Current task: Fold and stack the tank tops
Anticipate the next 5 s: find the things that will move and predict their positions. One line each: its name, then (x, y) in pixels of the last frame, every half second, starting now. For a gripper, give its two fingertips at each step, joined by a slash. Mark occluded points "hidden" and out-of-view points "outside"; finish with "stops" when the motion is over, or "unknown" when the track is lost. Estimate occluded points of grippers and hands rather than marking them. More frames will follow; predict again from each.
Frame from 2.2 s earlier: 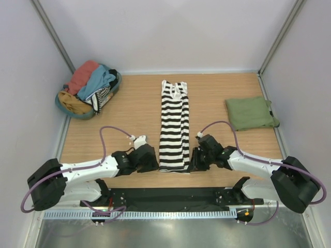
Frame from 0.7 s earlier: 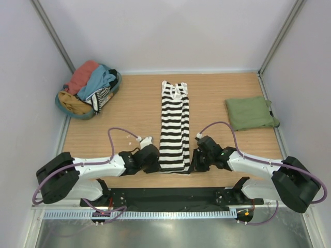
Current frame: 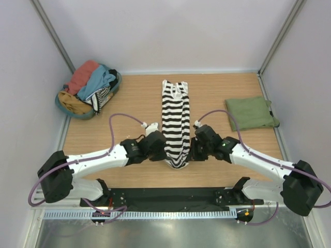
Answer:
black-and-white striped tank top: (176, 125) (175, 117) (174, 110) (175, 105) (176, 103) (176, 102) (176, 102) (176, 102) (176, 103) (175, 105) (173, 108)
robot's left gripper: (166, 155)/(166, 155) (157, 131)/(158, 131) (159, 118)/(159, 118) (161, 110)/(162, 110) (163, 103)/(163, 103) (165, 99)/(165, 99) (157, 104)/(168, 100) (160, 111)/(164, 110) (166, 120)/(167, 120) (160, 128)/(168, 126) (158, 131)/(168, 129)
robot's right gripper: (187, 160)/(187, 160) (186, 132)/(186, 132) (188, 121)/(188, 121) (189, 112)/(189, 112) (190, 106)/(190, 106) (189, 102)/(189, 102) (186, 102)/(197, 105) (188, 118)/(192, 119) (188, 126)/(189, 127) (187, 127)/(194, 129) (182, 133)/(189, 134)

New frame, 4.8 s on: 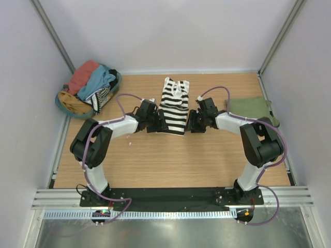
black-and-white striped tank top: (173, 107) (172, 108) (172, 108) (172, 110) (178, 121) (180, 128) (178, 132) stops
robot's left gripper: (159, 130)/(168, 128) (154, 131)/(165, 129) (152, 133)/(160, 132) (157, 134)/(157, 134) (166, 153)/(166, 153) (166, 159)/(166, 159) (163, 159)/(164, 159) (163, 164)/(163, 164) (166, 165)/(166, 165) stops
robot's right gripper: (185, 130)/(191, 132) (181, 134)/(186, 134) (179, 135)/(184, 135) (181, 137)/(181, 137) (192, 153)/(192, 153) (196, 155)/(196, 155) (194, 151)/(200, 151) (175, 142)/(175, 142) (169, 135)/(169, 135) (171, 128)/(175, 128) (191, 155)/(200, 155)

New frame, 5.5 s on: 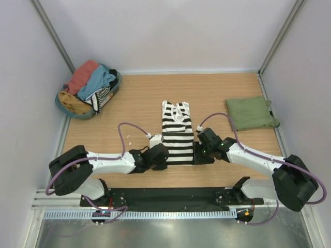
black-and-white striped tank top: (177, 134) (177, 133) (175, 126) (174, 119) (174, 112) (173, 105) (173, 100) (173, 98) (174, 98) (174, 105) (175, 117)
robot's left gripper: (166, 165)/(166, 165) (165, 166)/(165, 166) (168, 146)/(168, 146) (162, 123)/(162, 123) (164, 108)/(164, 108) (162, 98)/(162, 98) (160, 88)/(160, 88) (152, 92)/(163, 86) (156, 101)/(164, 97) (163, 108)/(163, 108) (158, 128)/(163, 126)
robot's right gripper: (193, 164)/(200, 163) (193, 164)/(193, 164) (190, 142)/(190, 142) (190, 122)/(190, 122) (189, 110)/(189, 110) (187, 97)/(187, 97) (184, 88)/(184, 88) (181, 86)/(193, 89) (182, 100)/(188, 103) (185, 109)/(185, 110) (186, 128)/(193, 130)

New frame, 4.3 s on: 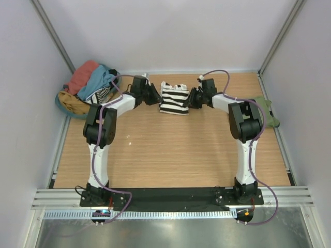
black-and-white striped tank top: (174, 99) (175, 111) (175, 119) (175, 119) (175, 119) (174, 120) (174, 120) (174, 120) (174, 121) (174, 122) (173, 119)
robot's left gripper: (161, 101)/(164, 100) (162, 119)/(162, 119) (153, 134)/(163, 131) (161, 117)/(169, 115) (166, 117)/(166, 117) (164, 116)/(166, 116) (158, 117)/(166, 116) (158, 112)/(165, 110) (164, 113)/(164, 113) (163, 114)/(163, 114) (162, 109)/(162, 109)
robot's right gripper: (183, 106)/(185, 107) (187, 117)/(187, 117) (189, 128)/(199, 130) (185, 119)/(193, 120) (187, 116)/(187, 116) (187, 114)/(187, 114) (182, 114)/(190, 115) (181, 112)/(189, 113) (185, 112)/(185, 112) (184, 111)/(184, 111) (184, 106)/(184, 106)

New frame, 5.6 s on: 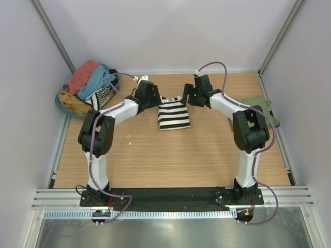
black-and-white striped tank top: (173, 113) (173, 113) (174, 114) (176, 115) (176, 115) (174, 116) (175, 116) (177, 115) (179, 114) (181, 116) (183, 119)
robot's left gripper: (150, 104)/(161, 101) (164, 112)/(165, 111) (157, 122)/(160, 120) (155, 117)/(164, 113) (160, 116)/(164, 115) (159, 114)/(164, 112) (160, 113)/(165, 112) (164, 113)/(165, 113) (172, 112)/(172, 112) (181, 116)/(181, 116) (173, 117)/(174, 117)
robot's right gripper: (181, 102)/(192, 104) (182, 112)/(183, 112) (188, 126)/(189, 126) (188, 116)/(197, 118) (185, 111)/(192, 112) (182, 118)/(190, 119) (182, 115)/(191, 116) (183, 115)/(188, 116) (187, 115)/(188, 115) (198, 120)/(207, 122) (212, 108)/(222, 110)

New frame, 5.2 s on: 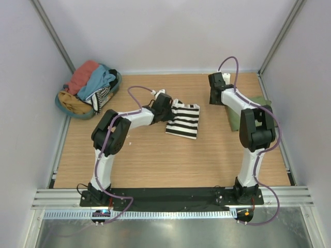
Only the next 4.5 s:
black-and-white striped tank top: (184, 120) (179, 120) (169, 119) (156, 120) (150, 121) (150, 121) (150, 121) (150, 121) (155, 122) (164, 122)
olive green tank top: (250, 113) (250, 113) (250, 113) (229, 115) (205, 124) stops
robot's left gripper: (172, 117)/(173, 117) (168, 118)/(168, 118) (158, 117)/(158, 117) (145, 120)/(145, 120) (139, 122)/(139, 122) (139, 122)/(139, 122) (139, 122)/(139, 121) (139, 121)/(139, 121) (143, 120)/(143, 120) (154, 121)/(154, 121)
robot's right gripper: (217, 103)/(227, 104) (222, 105)/(231, 104) (230, 105)/(230, 105) (205, 112)/(205, 112) (191, 140)/(194, 139) (172, 131)/(183, 126) (162, 122)/(171, 122) (158, 120)/(164, 120) (161, 119)/(162, 119) (171, 114)/(171, 114)

